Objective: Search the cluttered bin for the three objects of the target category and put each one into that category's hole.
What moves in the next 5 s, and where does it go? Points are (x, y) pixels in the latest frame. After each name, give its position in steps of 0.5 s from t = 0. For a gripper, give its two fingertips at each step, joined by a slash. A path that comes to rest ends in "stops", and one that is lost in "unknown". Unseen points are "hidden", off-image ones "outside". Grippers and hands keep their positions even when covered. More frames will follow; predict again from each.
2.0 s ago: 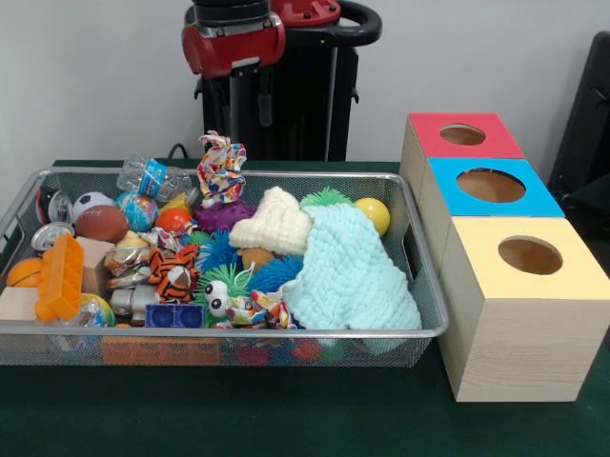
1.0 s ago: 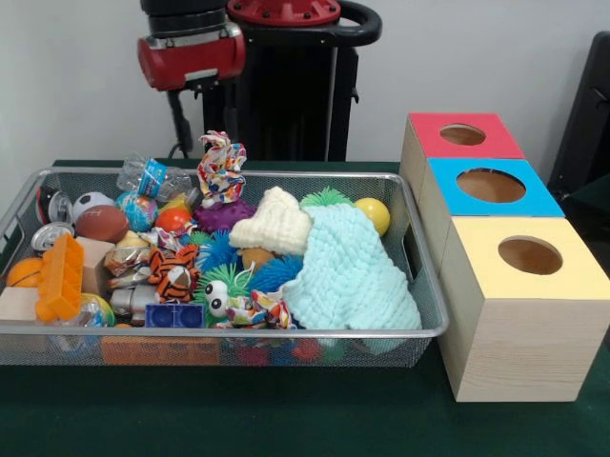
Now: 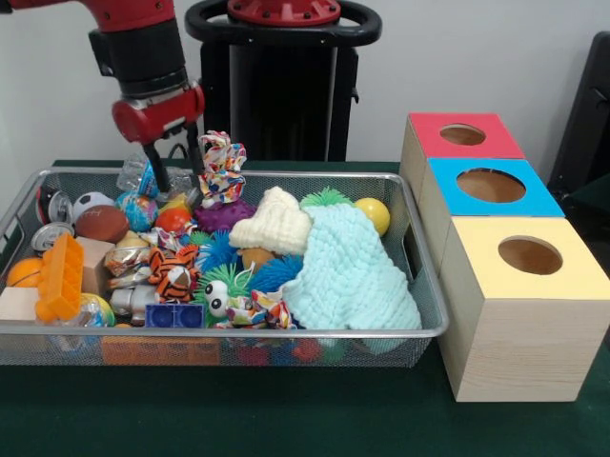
crumpled multicolored wrapper: (222, 169) (230, 157) (244, 190) stops
gripper: (192, 174)/(168, 187) (222, 169)/(209, 183) (224, 150)/(214, 164) (234, 148)/(225, 163) (236, 146)/(226, 162) (211, 139)/(202, 158) (188, 153)/(176, 172) (180, 157)/(167, 176) (184, 174)/(173, 192) (193, 186)/(185, 204) (194, 187)/(186, 204)

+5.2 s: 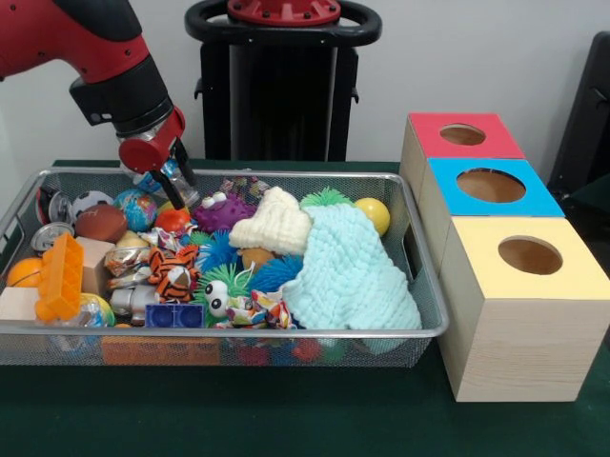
clear plastic bottle with blue label: (160, 177) (157, 181) (157, 181) (154, 169) (178, 143) (195, 209) (194, 219) stops
gripper: (194, 187)/(186, 204) (192, 191)/(189, 199) (192, 192)/(190, 197) (191, 180)/(188, 185) (222, 141)/(220, 146) (322, 125)/(322, 125) (420, 124)/(420, 124) (424, 138)/(424, 138) (369, 154)/(369, 154) (307, 182)/(307, 182) (216, 213)/(216, 213)

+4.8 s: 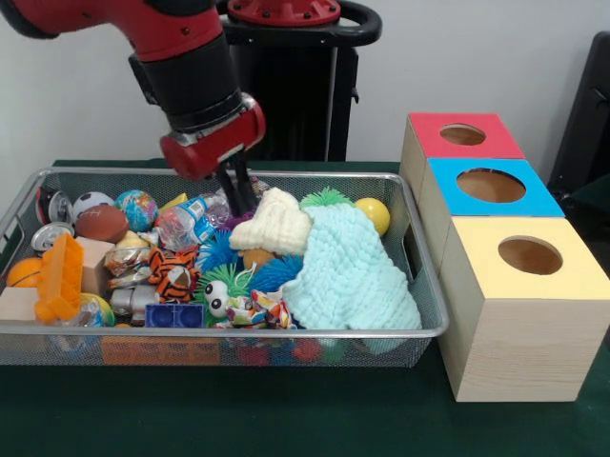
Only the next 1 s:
gripper: (249, 212)/(249, 212) (188, 180)/(188, 180) (147, 136)/(147, 136)

